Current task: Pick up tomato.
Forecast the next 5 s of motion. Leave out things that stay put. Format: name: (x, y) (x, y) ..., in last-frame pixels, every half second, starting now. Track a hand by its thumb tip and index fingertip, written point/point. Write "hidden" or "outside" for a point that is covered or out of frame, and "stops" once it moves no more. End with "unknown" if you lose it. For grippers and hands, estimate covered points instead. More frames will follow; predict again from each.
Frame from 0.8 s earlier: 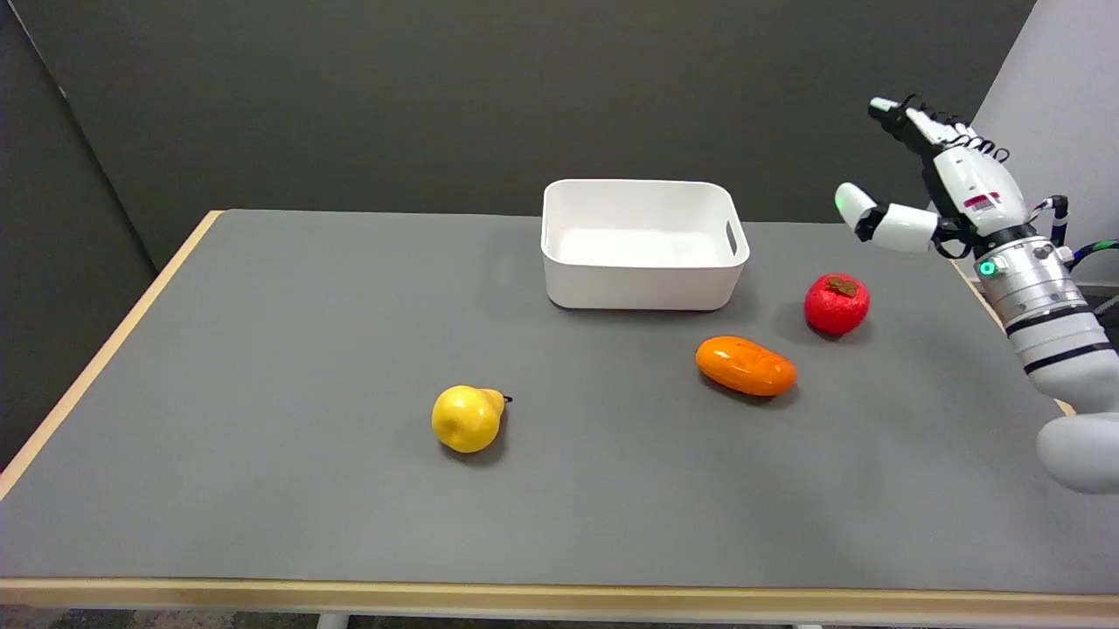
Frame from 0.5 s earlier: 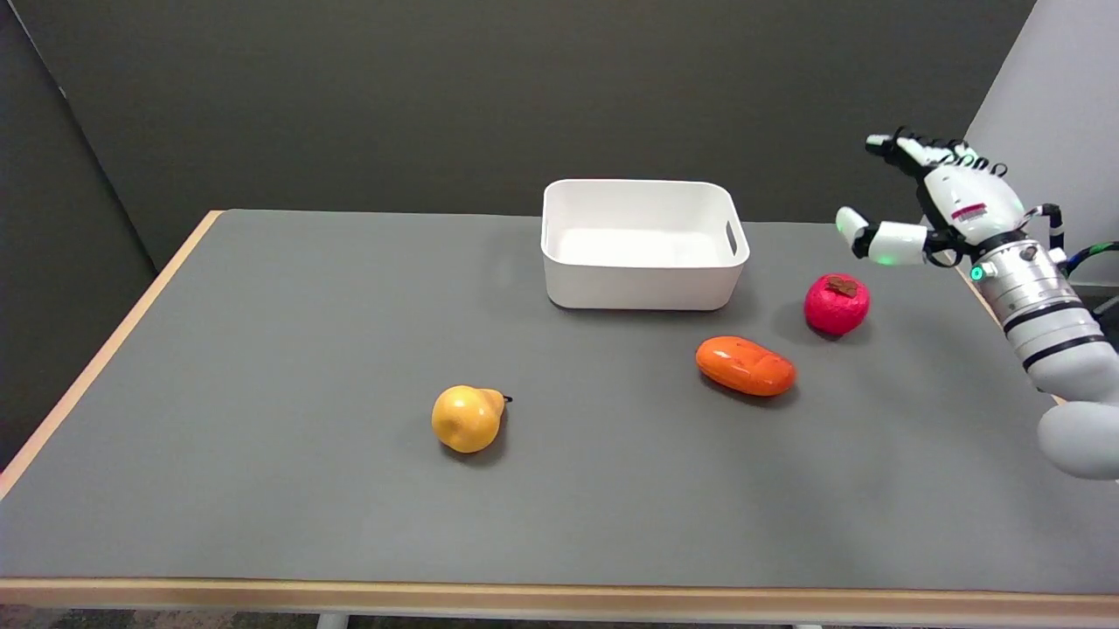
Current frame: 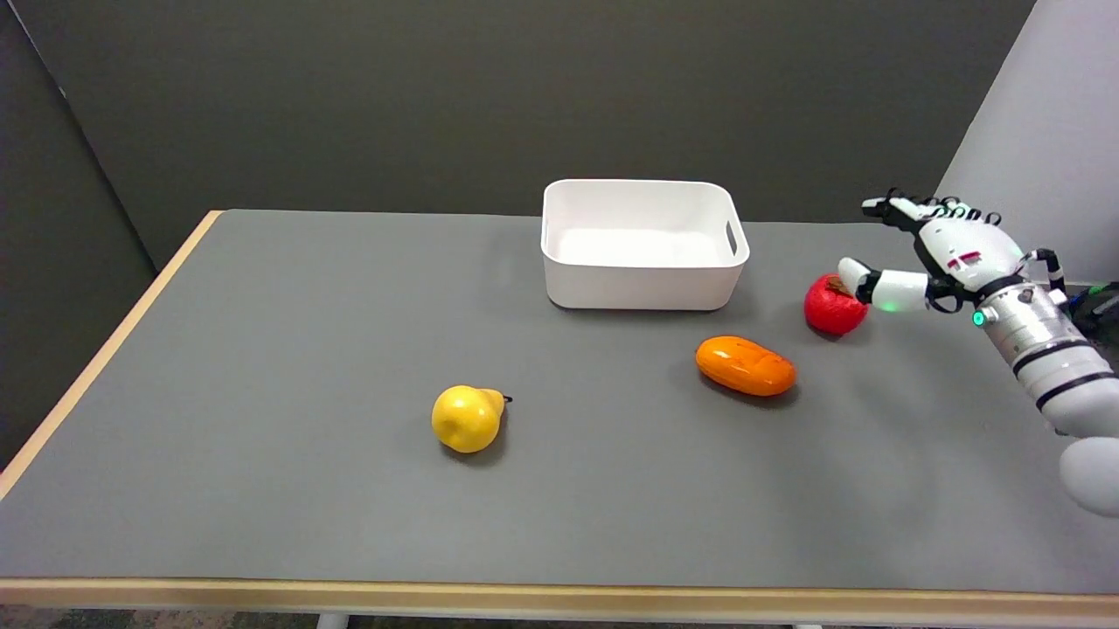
red tomato: (837, 304) (837, 304) (837, 304) (837, 304) (837, 304) (837, 304) (837, 304) (834, 302) (832, 286) (828, 240) (825, 203)
white five-fingered robot hand: (843, 264)/(864, 206) (834, 288)/(859, 223) (825, 313)/(854, 240) (826, 312)/(856, 244) (814, 305)/(840, 242) (809, 309)/(832, 249) (808, 317)/(828, 259) (814, 326)/(823, 266) (807, 315)/(824, 251) (797, 272)/(825, 203) (789, 238)/(825, 164)

